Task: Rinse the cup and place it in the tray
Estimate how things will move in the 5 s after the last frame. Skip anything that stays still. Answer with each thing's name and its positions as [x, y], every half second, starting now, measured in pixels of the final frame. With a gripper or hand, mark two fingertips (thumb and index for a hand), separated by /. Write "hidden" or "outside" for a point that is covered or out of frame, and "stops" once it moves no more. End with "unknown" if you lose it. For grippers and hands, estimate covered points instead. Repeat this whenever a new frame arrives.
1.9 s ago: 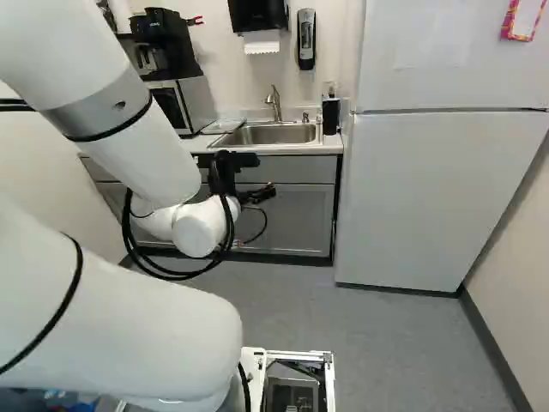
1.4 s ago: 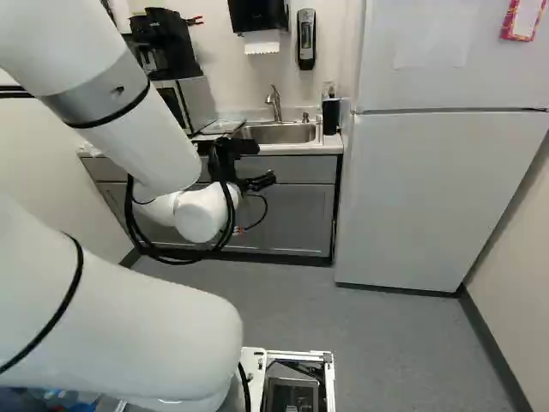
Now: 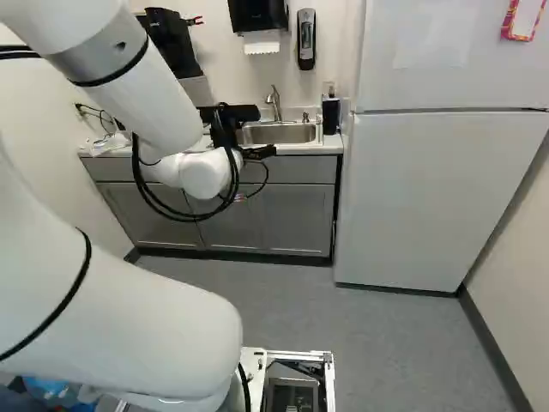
black robot gripper: [233, 149]/[275, 150] [233, 140]/[275, 141] [233, 131]/[275, 132] [233, 123]/[275, 124] [233, 114]/[275, 115] [233, 106]/[274, 106] [233, 97]/[274, 97] [232, 87]/[274, 88] [232, 75]/[274, 76] stops

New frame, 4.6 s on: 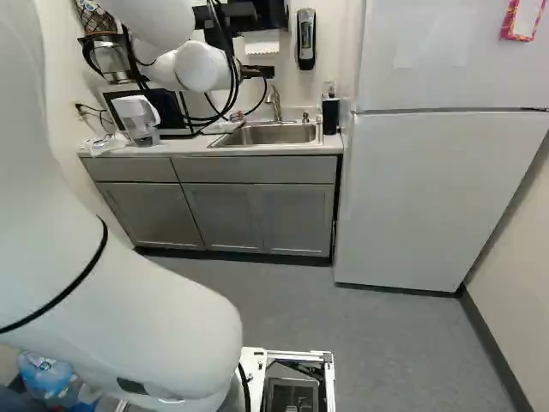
dark navy cup: [331, 116] [332, 117] [332, 118] [335, 121] [339, 124] [341, 127] [336, 129] [329, 132] [333, 135] [337, 139] [337, 139]
metal faucet lever: [274, 91] [274, 91] [274, 91] [274, 91] [273, 92] [269, 92] [259, 94] [246, 96] stops

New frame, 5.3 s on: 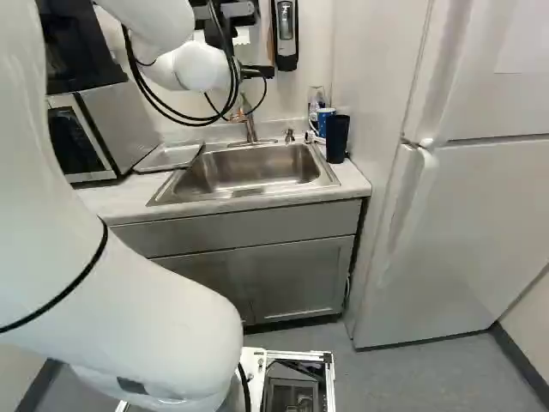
black robot gripper: [232, 71]/[274, 72] [235, 76]/[274, 76] [239, 81]/[276, 82] [241, 86]/[277, 87] [244, 88]/[278, 89] [246, 88]/[280, 89] [249, 88]/[282, 88] stops

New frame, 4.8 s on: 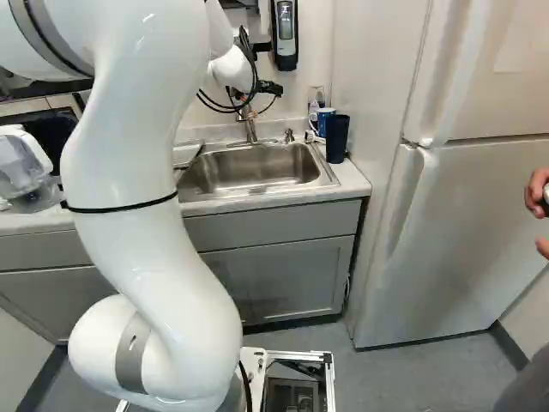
black robot gripper: [252, 90]/[282, 91] [250, 87]/[280, 88] [250, 82]/[280, 83] [246, 83]/[277, 84] [242, 83]/[274, 84] [237, 84]/[270, 85] [226, 88]/[262, 90] [222, 98]/[262, 101] [223, 110]/[265, 114] [224, 112]/[267, 117] [227, 112]/[270, 117]
human hand on the right: [536, 199]/[541, 216] [537, 200]/[542, 216] [534, 198]/[539, 216] [539, 200]/[541, 217] [544, 201]/[544, 218] [547, 202]/[546, 219] outside outside outside outside outside

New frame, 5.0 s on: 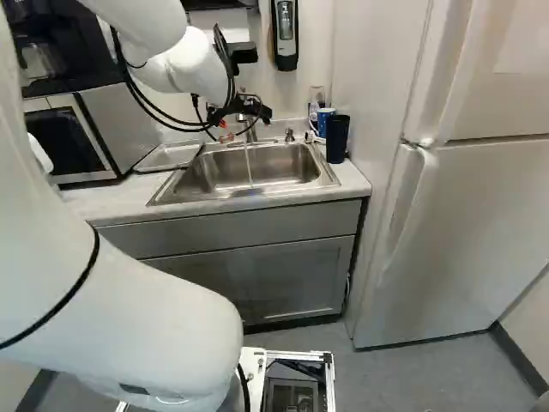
black robot gripper: [227, 112]/[270, 117] [240, 112]/[284, 117] [256, 112]/[299, 117] [274, 116]/[315, 122] [282, 120]/[322, 127] [291, 125]/[329, 133] [300, 130]/[336, 138] [312, 136]/[347, 141] [317, 139]/[350, 143] stops
human hand on the left: outside outside [546, 324]/[547, 338] [544, 314]/[547, 326] [543, 312]/[547, 326] [542, 310]/[547, 325] [541, 308]/[547, 324] [537, 306]/[545, 324] [538, 308]/[545, 326] [538, 307]/[545, 325] [542, 316]/[547, 332]

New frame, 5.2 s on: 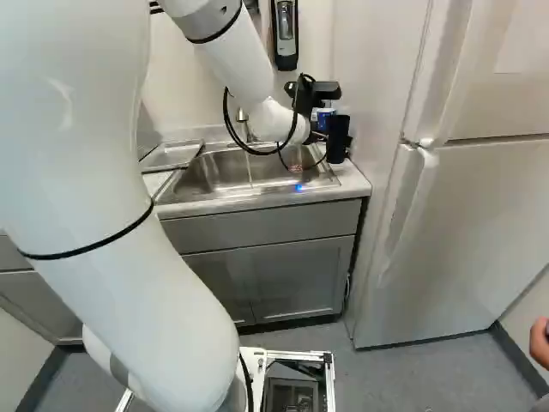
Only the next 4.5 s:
dark navy cup: [337, 139] [337, 139] [337, 139] [337, 139] [337, 139] [335, 138] [335, 133] [334, 123] [324, 114] [311, 116]
black robot gripper: [320, 137]/[352, 142] [323, 136]/[353, 141] [324, 136]/[354, 140] [324, 136]/[354, 140] [325, 135]/[353, 140] [327, 135]/[347, 138] [327, 130]/[347, 133] [324, 120]/[346, 123] [315, 112]/[337, 113] [301, 114]/[323, 116]
human hand on the left: [543, 319]/[547, 335] [544, 324]/[547, 339] [541, 330]/[547, 346] [534, 326]/[543, 345] [534, 326]/[542, 345] [536, 324]/[545, 342] [540, 321]/[547, 339] outside outside outside

